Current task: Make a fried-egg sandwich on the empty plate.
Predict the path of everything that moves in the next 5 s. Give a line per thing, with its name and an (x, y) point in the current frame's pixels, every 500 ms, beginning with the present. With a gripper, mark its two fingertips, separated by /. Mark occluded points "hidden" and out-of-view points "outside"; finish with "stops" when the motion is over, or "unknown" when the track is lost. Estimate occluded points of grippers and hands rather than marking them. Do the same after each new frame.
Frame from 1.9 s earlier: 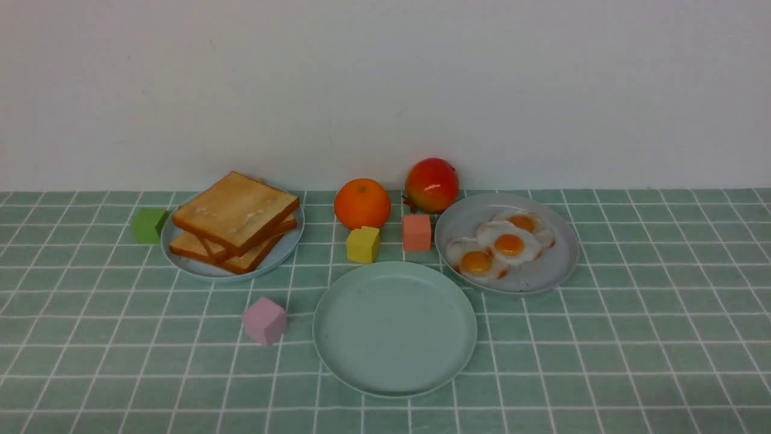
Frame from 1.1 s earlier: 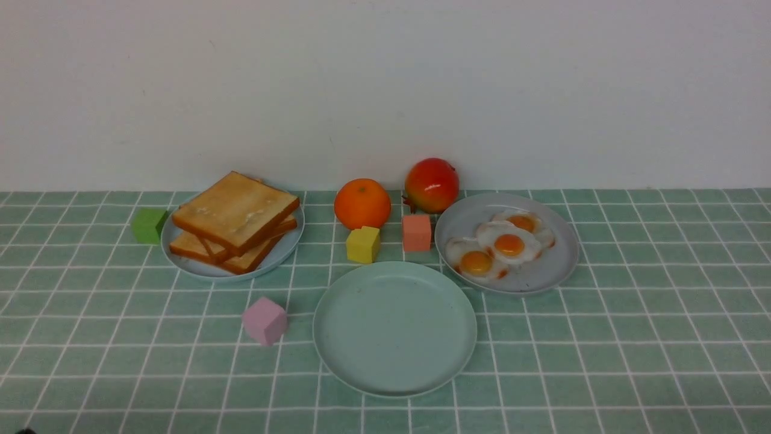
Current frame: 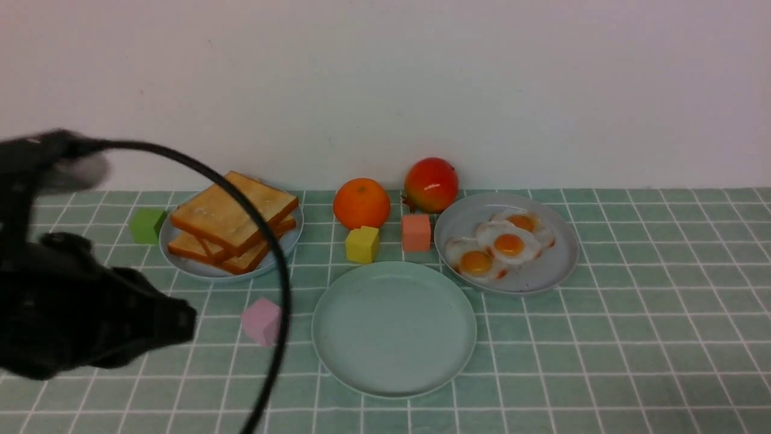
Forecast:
toast slice: (236, 210) (236, 210) (236, 210) (236, 210) (234, 198) (263, 183) (406, 304) (393, 313) (389, 325) stops
robot's left gripper: (184, 323)/(186, 323) (237, 243)/(239, 243) (245, 212)/(256, 218) (234, 221)/(264, 241) (240, 226)/(257, 237) (270, 161)/(282, 168) (403, 315)/(410, 327) (392, 319)/(400, 331) (382, 323)/(401, 352) (434, 279)/(449, 295) (281, 278)/(281, 278)
robot's right gripper: outside outside outside outside outside outside outside outside outside (738, 274)/(749, 269) (605, 253)/(617, 253)

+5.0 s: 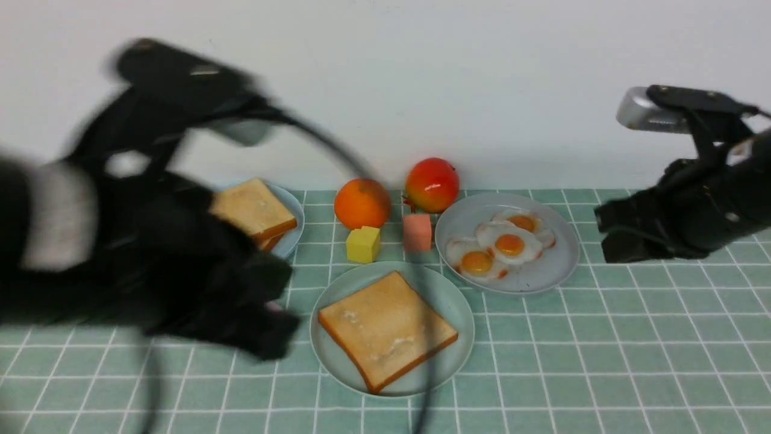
fried egg: (508, 244) (508, 244) (508, 244) (508, 244) (503, 242) (505, 227) (512, 200) (377, 312) (377, 323) (383, 331) (389, 339)
robot's left gripper: (281, 278)/(281, 278) (213, 241)/(213, 241) (215, 238)/(215, 238) (218, 240)/(219, 241) (219, 250)/(222, 251) (219, 252)/(223, 254) (193, 287)/(198, 291) (176, 286)/(182, 290) (175, 286)/(181, 290) (208, 369)/(215, 374) (236, 259)/(236, 259)
robot's right gripper: (605, 253)/(617, 253) (529, 247)/(558, 261) (515, 244)/(542, 259) (514, 237)/(541, 253) (521, 241)/(534, 249) (522, 230)/(528, 234) (533, 179)/(539, 181) (403, 288)/(409, 291) (398, 304)/(407, 309) (502, 268)/(525, 267) (728, 189)/(730, 187)

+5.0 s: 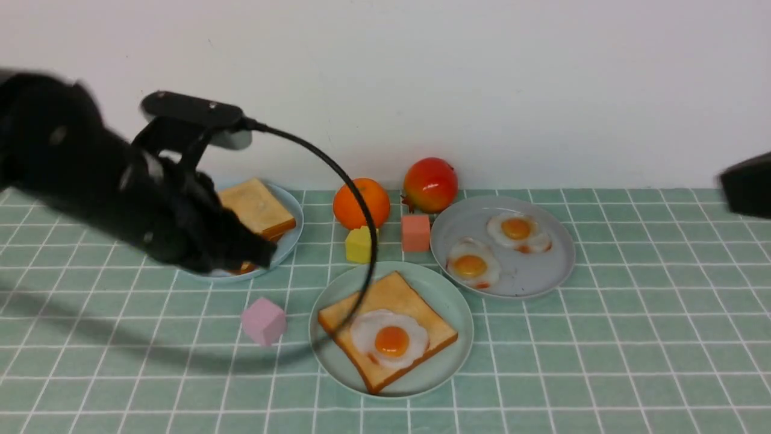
toast slice: (237, 219) (237, 219) (237, 219) (253, 206) (326, 187) (369, 269) (393, 314) (392, 319) stops
robot's left gripper: (236, 259)/(236, 259) (203, 227)/(223, 237) (219, 236)/(242, 256) (223, 236)/(226, 239) (347, 266)/(351, 271) (384, 326)/(387, 332) (380, 343)/(384, 348) (374, 333)/(392, 360) (382, 306)/(410, 334) (232, 271)/(232, 271) (155, 399)/(155, 399)
robot's right gripper: (728, 189)/(730, 187) (767, 225)/(769, 223) (762, 204)/(765, 202) (770, 203)/outside outside outside outside outside outside outside outside

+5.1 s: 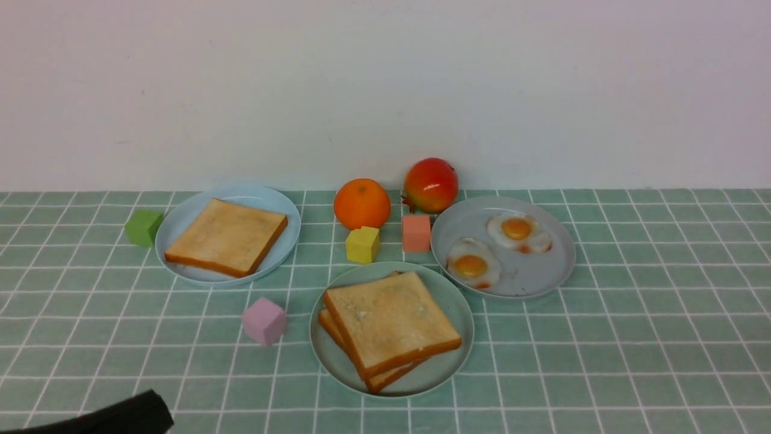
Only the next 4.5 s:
robot's left gripper: (161, 411)/(161, 411) outside outside outside outside outside outside stops

